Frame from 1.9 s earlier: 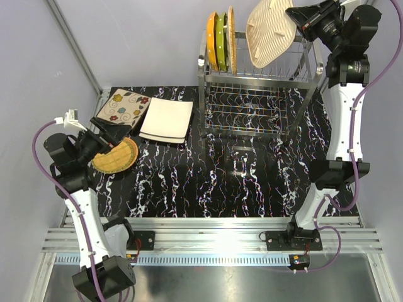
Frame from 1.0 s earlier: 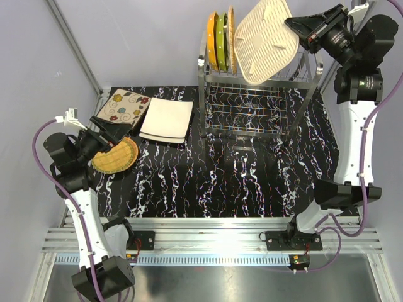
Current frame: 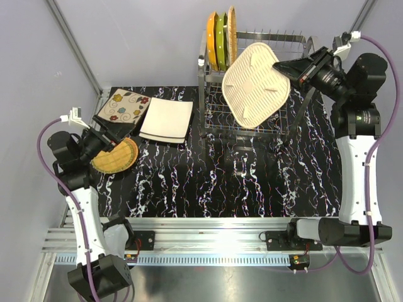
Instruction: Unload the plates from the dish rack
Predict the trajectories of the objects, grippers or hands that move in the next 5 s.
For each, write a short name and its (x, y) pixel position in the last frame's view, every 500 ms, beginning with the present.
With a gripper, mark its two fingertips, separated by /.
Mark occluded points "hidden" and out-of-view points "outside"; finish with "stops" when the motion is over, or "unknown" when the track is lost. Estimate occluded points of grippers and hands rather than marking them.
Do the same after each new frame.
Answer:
square wicker plate: (256, 85) (241, 123) (234, 139) (224, 151) (205, 158) (192, 163) (191, 166) (190, 169) stops
robot's left gripper: (126, 132)/(134, 124) (134, 139)/(142, 130) (137, 144)/(144, 135) (139, 147)/(145, 138) (139, 149)/(146, 140) (139, 151)/(146, 142) (140, 155)/(147, 145) (139, 155)/(147, 146) (141, 141)/(151, 131) (187, 76)/(205, 73) (213, 63)/(228, 61)
robot's right gripper: (274, 65)/(275, 67) (251, 103)/(252, 104) (238, 123)/(239, 124) (222, 138)/(224, 137) (203, 153)/(204, 151) (188, 175)/(189, 173) (185, 184)/(186, 182) (192, 197)/(191, 180) (202, 171)/(208, 146) (245, 153)/(258, 140) (247, 158)/(261, 148)

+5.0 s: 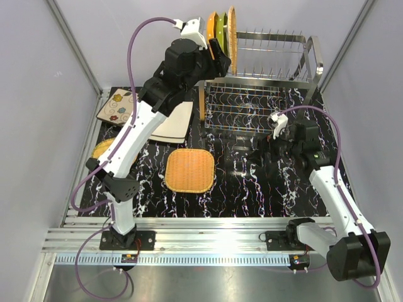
square wicker plate: (232, 40) (232, 40) (232, 40) (234, 40) (237, 37) (236, 32) (235, 32) (234, 32) (231, 29) (224, 25) (207, 44)
robot's left gripper: (214, 62)/(229, 60) (224, 52)/(237, 50) (225, 54)/(236, 53) (228, 56)/(234, 56) (229, 48)/(232, 48) (229, 35)/(231, 35) (228, 29)/(231, 29) (227, 26)/(229, 26) (222, 20)/(224, 20) (212, 9)/(214, 9) (186, 28)/(188, 27)

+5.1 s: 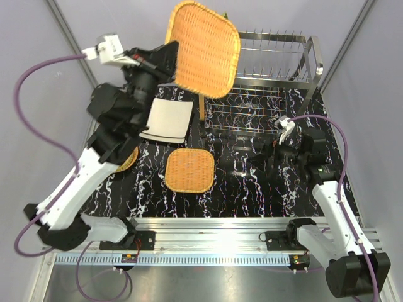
square wicker plate: (203, 49) (184, 110) (181, 145) (179, 153) (182, 162) (186, 165) (188, 166) (190, 166) stops
robot's left gripper: (173, 41)/(175, 41) (146, 105)/(147, 105) (157, 139)/(158, 139) (157, 147)/(157, 146) (161, 156)/(161, 156) (165, 159)/(165, 158) (166, 161)/(167, 160) (168, 165)/(174, 157) (172, 169)/(186, 160) (166, 170)/(185, 163) (160, 166)/(180, 160)

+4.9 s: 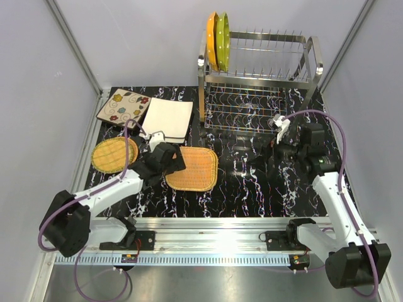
green polka-dot plate: (222, 42) (222, 42) (222, 42) (222, 42) (222, 42) (222, 42) (222, 42) (222, 42) (222, 42) (221, 35) (227, 30)
robot's left gripper: (161, 167)/(181, 161) (142, 153)/(163, 146) (131, 163)/(152, 155) (126, 170)/(146, 160) stops
robot's right gripper: (248, 162)/(260, 149) (239, 134)/(250, 118) (229, 90)/(244, 81) (226, 53)/(243, 49) (223, 44)/(240, 42) (217, 45)/(230, 45) (216, 41)/(221, 41) (216, 37)/(219, 37) (218, 31)/(218, 31) (220, 22)/(220, 22) (227, 16)/(227, 16)

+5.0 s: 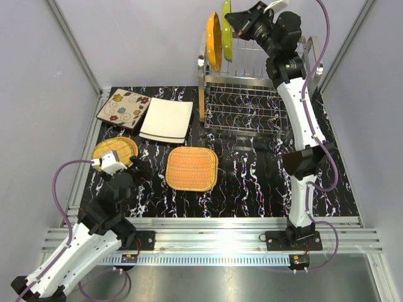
green polka-dot plate: (227, 30) (228, 27) (228, 25) (233, 26) (237, 32) (230, 72) (222, 107) (215, 129) (211, 142) (211, 152) (212, 153)
robot's left gripper: (128, 171)/(147, 161) (130, 168)/(149, 159) (133, 158)/(152, 150) (135, 150)/(153, 142) (141, 135)/(156, 126) (162, 121)/(169, 107) (191, 123)/(194, 103) (199, 130)/(201, 107) (200, 138)/(203, 115) (200, 150)/(205, 128) (201, 153)/(204, 141)
robot's right gripper: (227, 16)/(227, 16) (226, 14)/(226, 14) (229, 8)/(229, 8) outside (247, 6)/(247, 6) (240, 47)/(240, 47) (225, 87)/(225, 87) (212, 111)/(212, 111) (205, 126)/(205, 126) (200, 144)/(200, 144) (198, 159)/(198, 159)

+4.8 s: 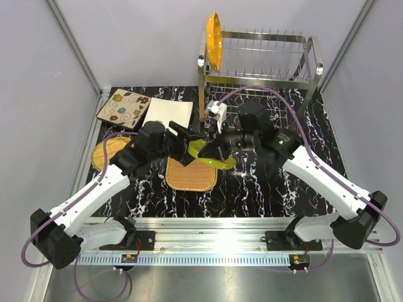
green polka-dot plate: (212, 154) (212, 150) (217, 156) (234, 172) (247, 172) (256, 168) (257, 166) (253, 168) stops
robot's left gripper: (201, 152)/(205, 136) (204, 152)/(206, 148) (210, 157)/(212, 154) (226, 169)/(229, 168) (245, 167)/(248, 167) (250, 164)/(253, 164) (246, 162)/(251, 162) (232, 156)/(245, 159) (221, 137)/(238, 145) (197, 95)/(222, 100) (192, 56)/(216, 52)
robot's right gripper: (199, 154)/(199, 154) (202, 162)/(202, 162) (212, 171)/(217, 146) (236, 149)/(250, 132) (247, 141)/(263, 130) (252, 140)/(268, 133) (254, 141)/(269, 134) (255, 140)/(270, 134) (258, 134)/(275, 126) (256, 140)/(272, 130) (253, 153)/(268, 143)

